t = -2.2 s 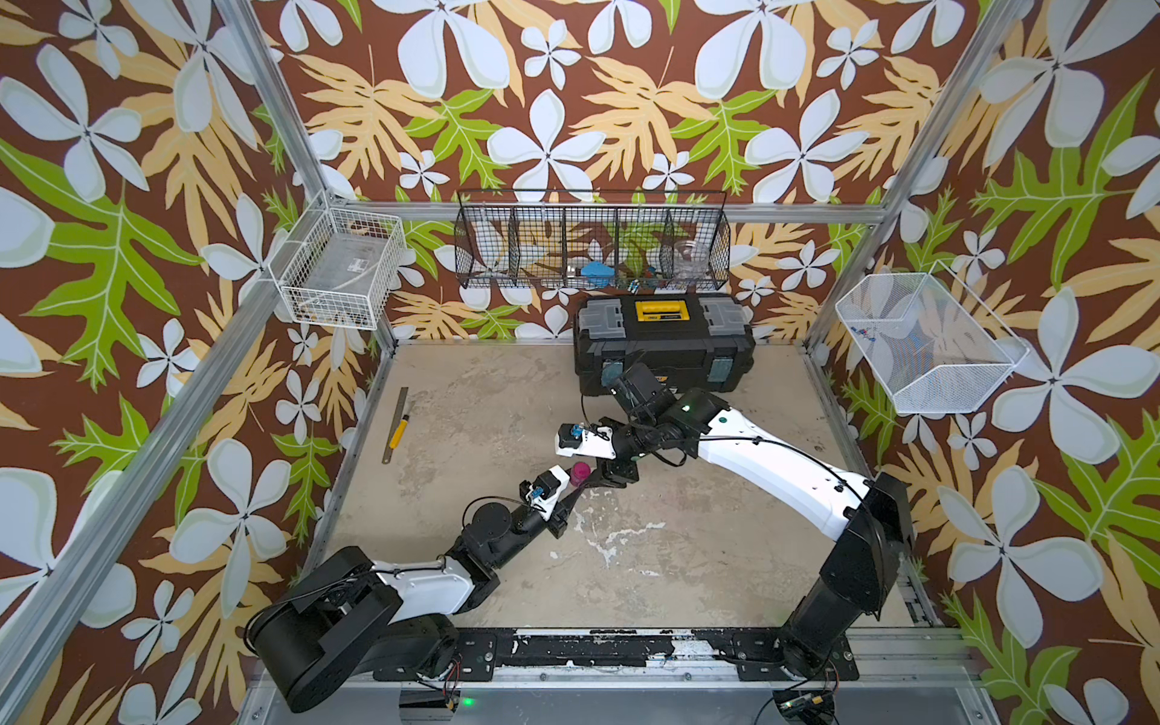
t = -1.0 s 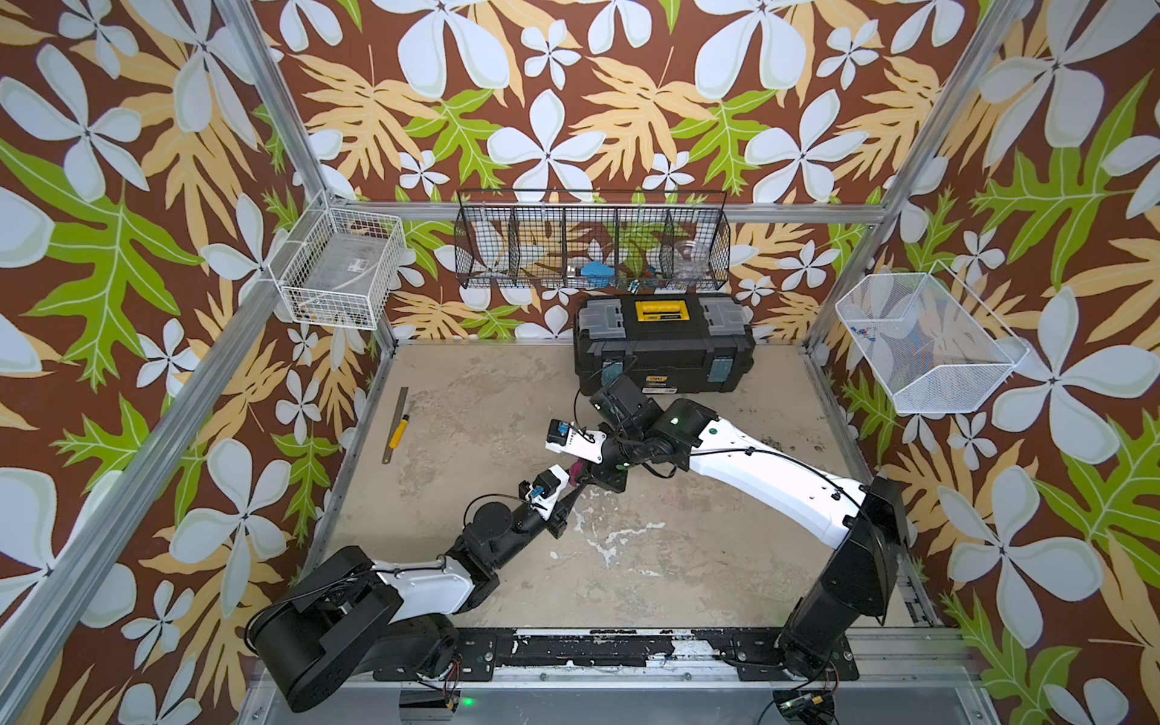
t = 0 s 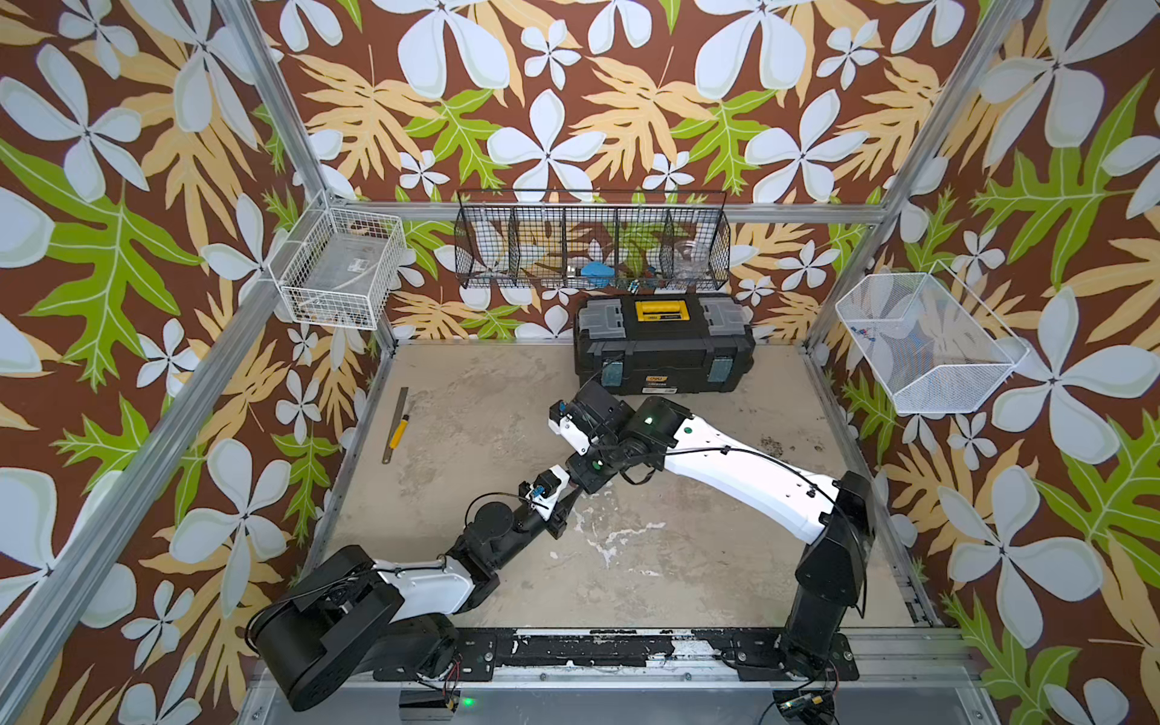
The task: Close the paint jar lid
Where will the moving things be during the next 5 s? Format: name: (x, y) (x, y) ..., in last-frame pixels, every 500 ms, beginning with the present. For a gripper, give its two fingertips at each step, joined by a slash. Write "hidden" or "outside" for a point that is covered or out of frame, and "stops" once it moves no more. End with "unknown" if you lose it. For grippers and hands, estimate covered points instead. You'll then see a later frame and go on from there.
robot's right gripper: (572, 479)/(583, 470) (563, 478)/(585, 463) (577, 447)/(603, 426) (590, 493)/(589, 445) (582, 485)/(579, 449) (580, 483)/(578, 459) (579, 479)/(578, 463) (575, 478)/(579, 463) (569, 476)/(580, 467) (567, 477)/(581, 471) (571, 450)/(596, 437)

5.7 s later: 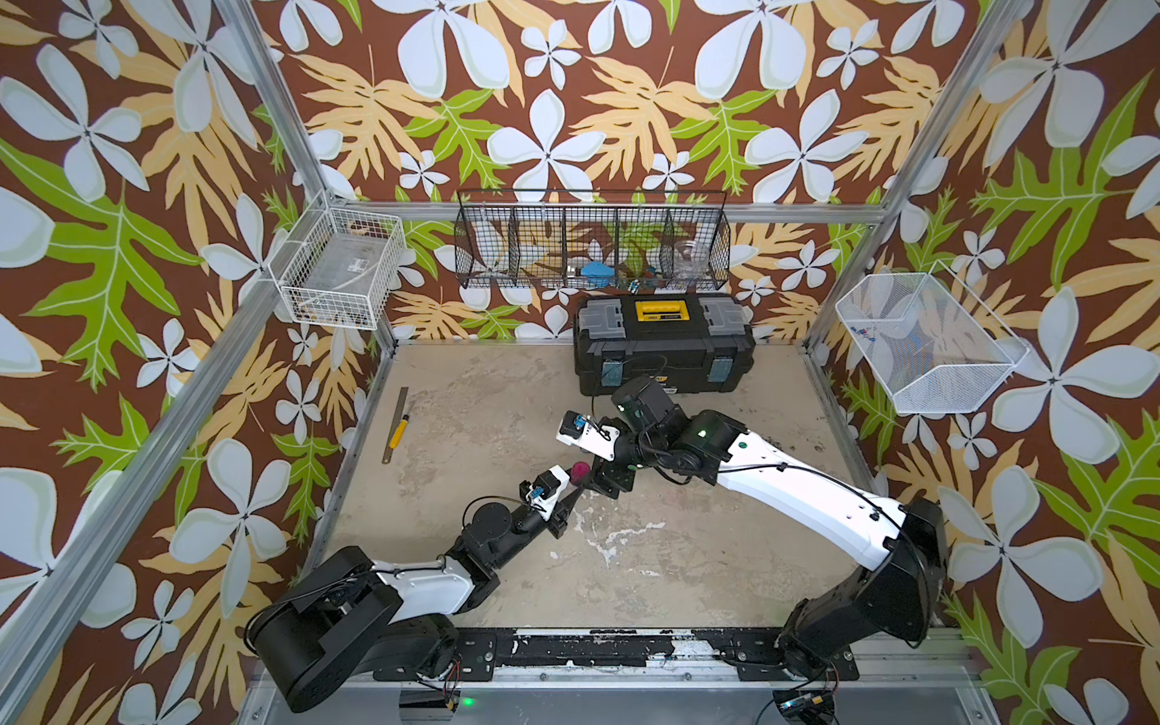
pink paint jar with lid: (580, 473) (580, 471) (579, 471) (579, 471) (582, 469) hidden hidden hidden (631, 444) stops
robot's left gripper: (575, 471)/(587, 483) (575, 470)/(587, 482) (575, 470)/(586, 482) (575, 470)/(587, 482) (573, 467)/(589, 483) (567, 461)/(593, 487) (564, 458)/(594, 488) (563, 458)/(594, 489) (503, 434)/(554, 449) (421, 456)/(473, 447) (429, 454)/(477, 447)
robot's right gripper: (576, 483)/(586, 445) (577, 481)/(586, 452) (575, 481)/(580, 462) (576, 480)/(581, 465) (594, 465)/(599, 450) (622, 449)/(630, 437) (629, 450)/(637, 440) (622, 457)/(641, 436) (666, 416)/(702, 400) (728, 444)/(775, 444) (734, 450)/(781, 451)

